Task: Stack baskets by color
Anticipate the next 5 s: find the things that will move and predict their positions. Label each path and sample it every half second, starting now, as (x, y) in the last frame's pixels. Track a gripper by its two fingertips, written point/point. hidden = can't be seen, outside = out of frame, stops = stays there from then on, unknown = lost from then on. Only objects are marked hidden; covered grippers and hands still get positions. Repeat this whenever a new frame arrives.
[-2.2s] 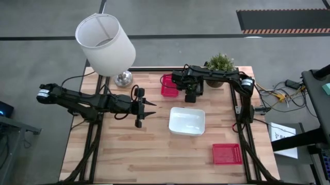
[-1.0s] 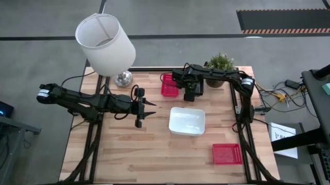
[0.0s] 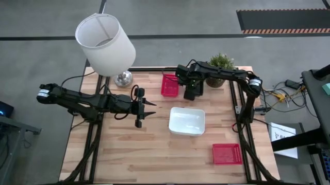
pink plastic basket: (227, 154) (227, 154) (227, 154) (227, 154) (227, 154) (227, 154) (227, 154) (228, 154) (224, 149) (209, 138) (189, 107)
robot's right gripper: (189, 89)/(189, 89) (188, 88)/(188, 88) (198, 99)/(198, 98) (208, 118)/(208, 115) (218, 138)/(217, 134) (219, 144)/(219, 140) (220, 147)/(219, 140) (219, 147)/(218, 143) (224, 150)/(224, 150) (208, 127)/(208, 127) (194, 96)/(194, 96)

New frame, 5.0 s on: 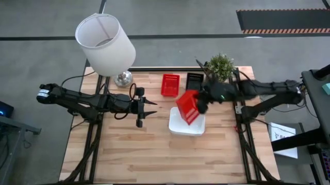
pink plastic basket: (189, 107) (183, 84) (168, 83) (157, 94) (156, 99) (155, 104) (154, 108) (154, 108) (154, 107) (154, 106) (155, 102)
robot's left gripper: (157, 105)/(157, 111) (157, 105)/(157, 111) (159, 101)/(160, 107) (159, 106)/(160, 112) (154, 112)/(155, 117) (150, 114)/(151, 119) (151, 115)/(152, 120) (161, 118)/(162, 123) (160, 114)/(162, 121) (159, 113)/(162, 118) (159, 115)/(159, 116)
robot's right gripper: (194, 96)/(194, 96) (186, 74)/(186, 74) (172, 74)/(172, 73) (159, 84)/(159, 84) (154, 95)/(154, 95) (153, 96)/(154, 95) (156, 96)/(158, 92) (176, 102)/(176, 98) (190, 111)/(190, 108) (196, 109)/(195, 106) (195, 107)/(194, 105)

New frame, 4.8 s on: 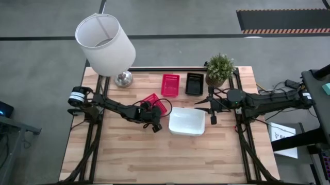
pink plastic basket: (153, 106) (159, 97) (164, 88) (170, 81) (171, 80) (171, 81) (171, 82) (171, 82) (170, 85) stops
robot's left gripper: (159, 114)/(160, 117) (156, 113)/(156, 113) (162, 103)/(162, 103) (169, 93)/(169, 93) (169, 91)/(169, 91) (169, 92)/(169, 92) (169, 92)/(169, 92) (169, 92)/(169, 92) (169, 91)/(169, 93) (170, 89)/(170, 93) (168, 96)/(168, 101)

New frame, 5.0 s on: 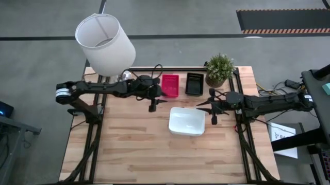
robot's left gripper: (168, 96)/(168, 101) (154, 97)/(154, 102) (139, 97)/(139, 102) (134, 99)/(135, 104) (136, 101)/(136, 106) (138, 103)/(138, 108) (139, 106)/(139, 110) (139, 109)/(139, 113) (138, 111)/(138, 115) stops
robot's right gripper: (196, 108)/(196, 106) (200, 102)/(200, 100) (204, 103)/(204, 101) (209, 103)/(209, 102) (208, 104)/(208, 104) (208, 101)/(208, 100) stops

